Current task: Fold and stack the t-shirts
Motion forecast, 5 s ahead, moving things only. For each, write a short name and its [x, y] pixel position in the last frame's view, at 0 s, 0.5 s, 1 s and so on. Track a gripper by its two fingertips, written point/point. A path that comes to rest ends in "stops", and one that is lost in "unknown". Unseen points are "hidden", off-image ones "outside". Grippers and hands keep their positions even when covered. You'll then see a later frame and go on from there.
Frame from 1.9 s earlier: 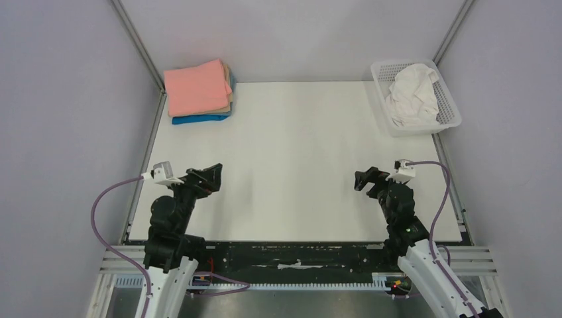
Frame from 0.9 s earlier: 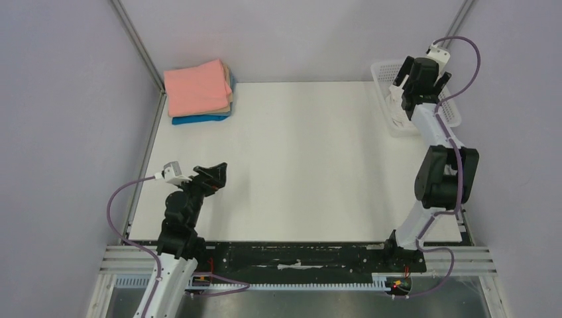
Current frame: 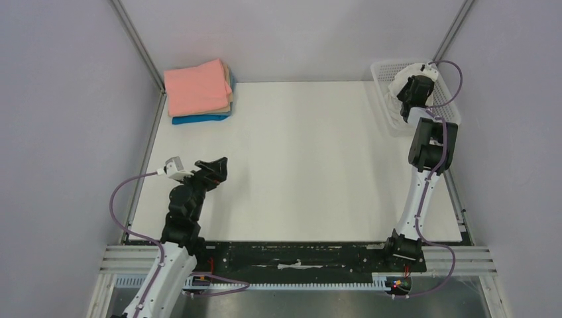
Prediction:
white t-shirt: [414, 94] [411, 88] [358, 82] [291, 106] [296, 145] [306, 158] [306, 157] [306, 156] [303, 154] [302, 152] [302, 146]
robot's left gripper: [209, 166]/[224, 158] [207, 167]/[222, 159] [209, 172]/[224, 163] [206, 175]/[221, 166] [217, 180]/[232, 170] [232, 196]/[246, 185] [246, 196]/[252, 191] [250, 181]/[250, 181] [245, 181]/[245, 181] [239, 177]/[239, 177] [205, 128]/[205, 128]
robot's right gripper: [404, 89]/[406, 90] [421, 46]/[422, 46] [354, 27]/[354, 27] [294, 40]/[294, 40] [347, 112]/[357, 114] [359, 135]/[381, 142] [362, 151]/[385, 158] [340, 186]/[365, 184] [345, 195]/[364, 194] [354, 181]/[355, 181] [390, 103]/[391, 103]

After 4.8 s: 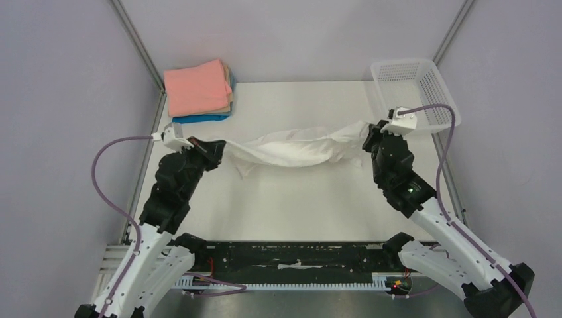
white t-shirt: [301, 148] [302, 142] [303, 154] [301, 182] [286, 190] [285, 190] [285, 190] [287, 188] [290, 186] [291, 183] [292, 176]
robot's left gripper: [223, 141]/[223, 141] [161, 127]/[161, 127] [110, 131]/[110, 131] [205, 98]/[205, 98] [214, 148]/[231, 140] [247, 158]/[264, 151] [302, 181]/[317, 183] [318, 203]/[330, 209] [321, 205]/[334, 211] [303, 184]/[320, 189] [241, 180]/[260, 173]
robot's right gripper: [372, 126]/[372, 126] [442, 65]/[443, 65] outside [383, 44]/[384, 44] [333, 118]/[356, 114] [323, 113]/[346, 113] [310, 128]/[329, 130] [303, 112]/[322, 115] [301, 86]/[317, 91] [325, 103]/[348, 105] [332, 155]/[354, 158]

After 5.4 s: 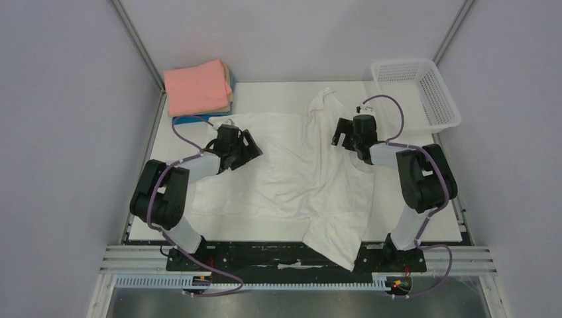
white t-shirt: [292, 171] [305, 156] [305, 156] [305, 156] [305, 156] [305, 156] [305, 156] [305, 157] [304, 159] [301, 161] [297, 160]
robot's left gripper: [246, 162]/[261, 153] [255, 149]/[269, 139] [227, 164]/[243, 153] [204, 208]/[218, 193] [219, 199]/[219, 198] [222, 196]/[222, 196] [219, 197]/[219, 197] [219, 199]/[219, 199] [218, 201]/[218, 201] [211, 204]/[211, 204] [211, 201]/[211, 201]
robot's right gripper: [335, 138]/[356, 143] [343, 118]/[363, 124] [340, 126]/[363, 128] [345, 146]/[369, 149] [347, 145]/[371, 149] [338, 162]/[363, 161] [335, 212]/[358, 203] [343, 231]/[364, 223] [351, 229]/[354, 228] [357, 238]/[358, 238] [349, 205]/[350, 205]

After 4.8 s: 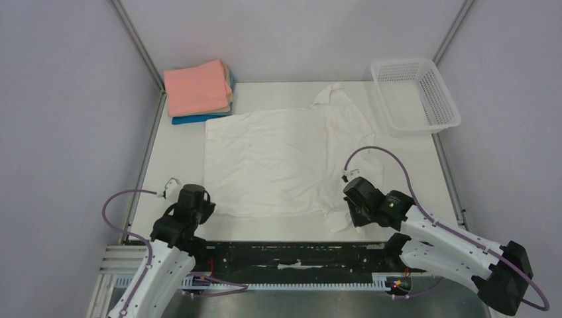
white t-shirt: [299, 162] [294, 154] [296, 147] [296, 143] stops
robot's left gripper: [211, 204]/[211, 204] [213, 186]/[213, 186] [207, 174]/[207, 174] [208, 163]/[208, 163] [198, 164]/[209, 148] [215, 154]/[228, 139] [228, 168]/[242, 155] stops
robot's right gripper: [353, 219]/[354, 219] [346, 179]/[346, 179] [348, 156]/[348, 156] [346, 137]/[346, 137] [334, 121]/[341, 120] [328, 131]/[352, 129] [312, 150]/[332, 148] [294, 112]/[313, 111] [314, 148]/[334, 149] [295, 124]/[313, 124] [303, 131]/[323, 129]

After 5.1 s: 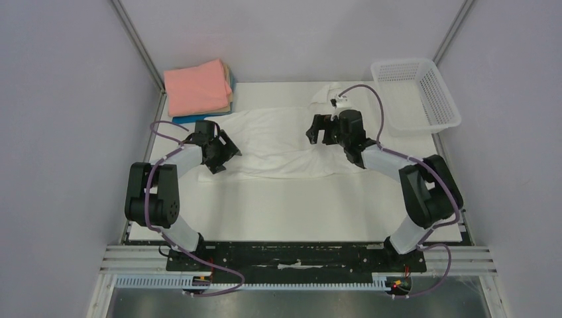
white t-shirt: [296, 141] [296, 141] [296, 141] [296, 141] [295, 144] [293, 162] [290, 175] stops
robot's left gripper: [225, 167]/[240, 154] [225, 167]/[240, 154] [225, 167]/[240, 154] [225, 167]/[240, 154] [225, 168]/[240, 155] [222, 190]/[237, 176] [221, 206]/[235, 192] [217, 200]/[231, 185] [206, 151]/[222, 136] [197, 156]/[211, 144] [204, 155]/[213, 149]
robot's right gripper: [308, 132]/[328, 130] [307, 137]/[327, 139] [283, 126]/[300, 126] [287, 124]/[306, 122] [335, 150]/[355, 155] [349, 172]/[367, 180] [354, 185]/[372, 193] [360, 184]/[380, 193] [343, 157]/[365, 162] [334, 142]/[357, 145] [332, 141]/[355, 144]

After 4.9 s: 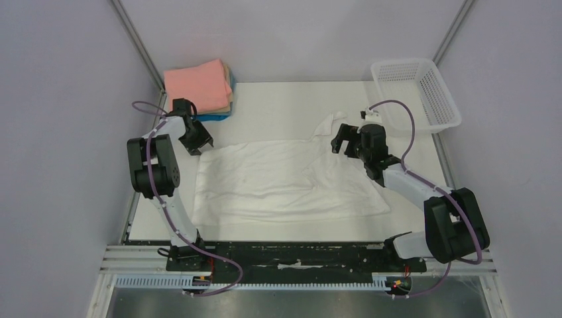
white t-shirt: [289, 178] [289, 178] [289, 178] [289, 178] [289, 179] [289, 184] [289, 189] [289, 191] [289, 191] [289, 191] [290, 179]
robot's left gripper: [202, 154]/[213, 146] [211, 153]/[211, 153] [210, 151]/[210, 151] [210, 150]/[210, 150] [209, 149]/[209, 149] [207, 152]/[207, 152] [205, 162]/[205, 162] [189, 185]/[195, 173] [205, 175]/[213, 160] [221, 183]/[235, 171] [228, 191]/[242, 178]
robot's right gripper: [333, 141]/[355, 144] [330, 133]/[352, 136] [317, 108]/[337, 110] [322, 115]/[333, 115] [338, 123]/[338, 123] [353, 141]/[354, 141] [354, 163]/[355, 163] [349, 198]/[364, 199] [338, 184]/[361, 184] [338, 188]/[361, 190] [336, 156]/[357, 165]

